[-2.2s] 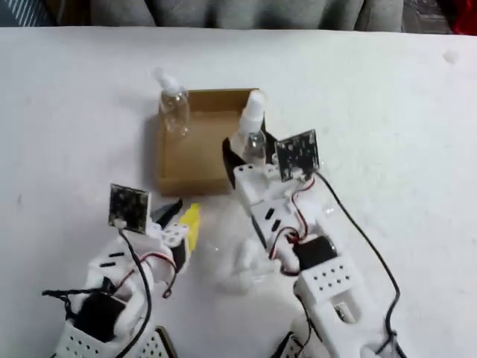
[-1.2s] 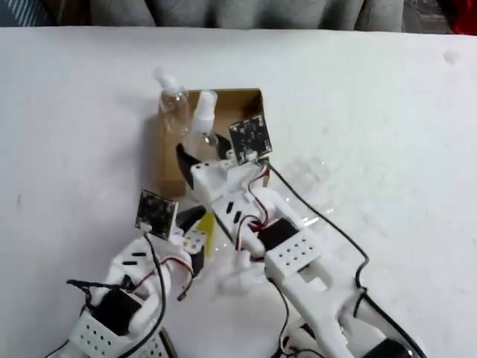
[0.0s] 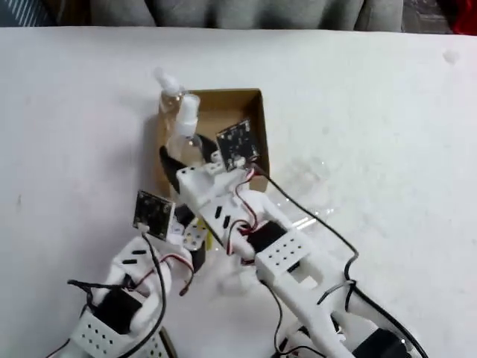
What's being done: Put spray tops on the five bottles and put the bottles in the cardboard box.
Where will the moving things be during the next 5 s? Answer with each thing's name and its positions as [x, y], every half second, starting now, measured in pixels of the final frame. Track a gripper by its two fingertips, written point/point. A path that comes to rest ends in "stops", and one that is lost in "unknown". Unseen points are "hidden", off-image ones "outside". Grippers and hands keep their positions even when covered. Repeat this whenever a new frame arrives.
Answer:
clear bottle with spray top: [184, 143] [194, 154] [212, 161] [248, 135] [253, 106] [251, 96] stops
left gripper: [201, 204]/[209, 209] [199, 203]/[207, 208] [190, 198]/[198, 202] [154, 182]/[159, 182] [127, 184]/[133, 184] [122, 184]/[128, 184] stops
right gripper: [162, 146]/[196, 133] [172, 155]/[206, 143] [188, 152]/[218, 141] [224, 124]/[256, 118] [234, 97]/[263, 94] [232, 86]/[260, 84] stops

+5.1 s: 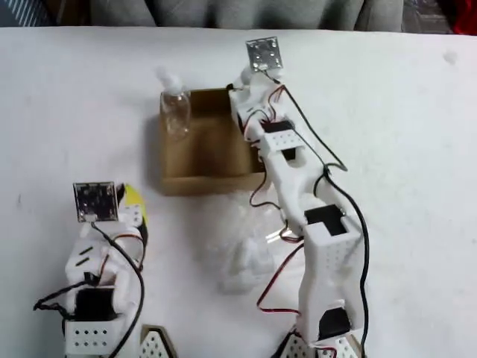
right gripper: [230, 85]/[258, 82] [230, 85]/[258, 83] [232, 96]/[259, 91] [232, 100]/[277, 89] [225, 105]/[273, 91] [234, 125]/[281, 109] [247, 147]/[294, 132] [277, 178]/[314, 160] [329, 220]/[347, 202] [361, 250]/[379, 249] [364, 252]/[380, 254]

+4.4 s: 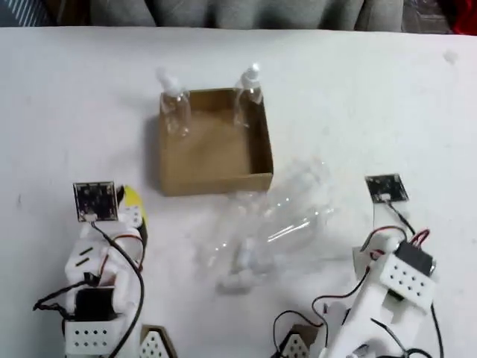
white spray top with tube: [250, 280] [250, 280] [250, 280] [250, 280] [250, 280] [250, 280] [250, 280] [244, 275] [220, 259] [173, 234] [123, 209]
clear open bottle: [230, 225] [230, 225] [230, 225] [230, 225] [230, 225] [226, 223] [223, 221] stops
left gripper: [121, 186]/[127, 186] [128, 183]/[134, 184] [176, 209]/[183, 213] [243, 274]/[246, 301] [243, 268]/[253, 294] [238, 271]/[245, 294] [233, 273]/[236, 293] [223, 271]/[223, 289] [197, 260]/[196, 276] [151, 238]/[152, 254] [103, 214]/[108, 228]

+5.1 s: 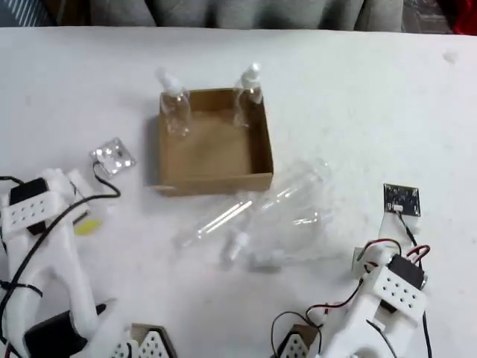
white spray top with tube: [113, 204] [110, 212] [99, 217] [94, 215] [96, 213] [99, 214] [107, 214] [116, 218] [124, 223] [126, 225] [129, 227]
left gripper: [93, 209]/[99, 223] [98, 215]/[110, 230] [95, 210]/[112, 215] [91, 213]/[120, 197] [94, 222]/[130, 192] [98, 220]/[125, 197] [99, 214]/[121, 202] [103, 211]/[133, 202] [107, 210]/[143, 203] [113, 213]/[144, 209] [120, 216]/[146, 215]

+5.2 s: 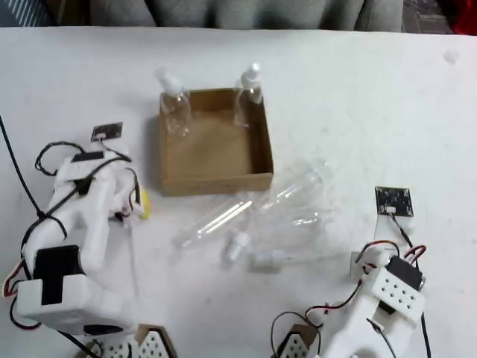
white spray top with tube: [130, 227] [125, 229] [120, 230] stops
clear open bottle: [294, 189] [294, 189] [294, 189] [294, 189] [294, 189] [294, 189] [294, 189] [303, 187] [391, 191] [417, 213] [421, 214]
left gripper: [122, 218]/[146, 218] [120, 218]/[140, 220] [118, 219]/[134, 222] stops
right gripper: [359, 255]/[375, 257] [366, 248]/[383, 246] [374, 240]/[391, 236] [348, 228]/[355, 212] [323, 215]/[319, 189] [302, 204]/[291, 170] [302, 201]/[291, 171] [316, 195]/[304, 169] [379, 199]/[401, 183] [398, 219]/[430, 213] [403, 217]/[435, 212]

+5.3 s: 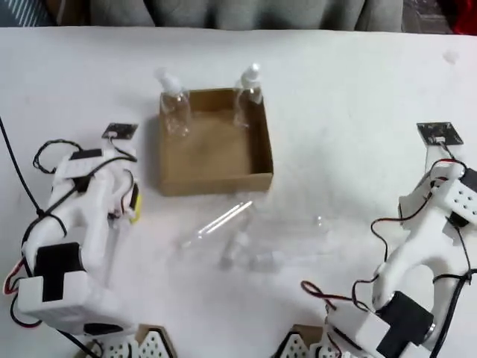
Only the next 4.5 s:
clear open bottle: [422, 210] [414, 200] [407, 195] [405, 194] [405, 194] [407, 194] [408, 191] [424, 187] [413, 188] [384, 193]
right gripper: [405, 212]/[437, 206] [399, 200]/[436, 192] [397, 190]/[442, 174] [398, 183]/[439, 159] [388, 192]/[425, 168] [390, 195]/[416, 176] [391, 192]/[416, 175] [402, 188]/[432, 175] [389, 190]/[420, 179] [358, 197]/[391, 188]

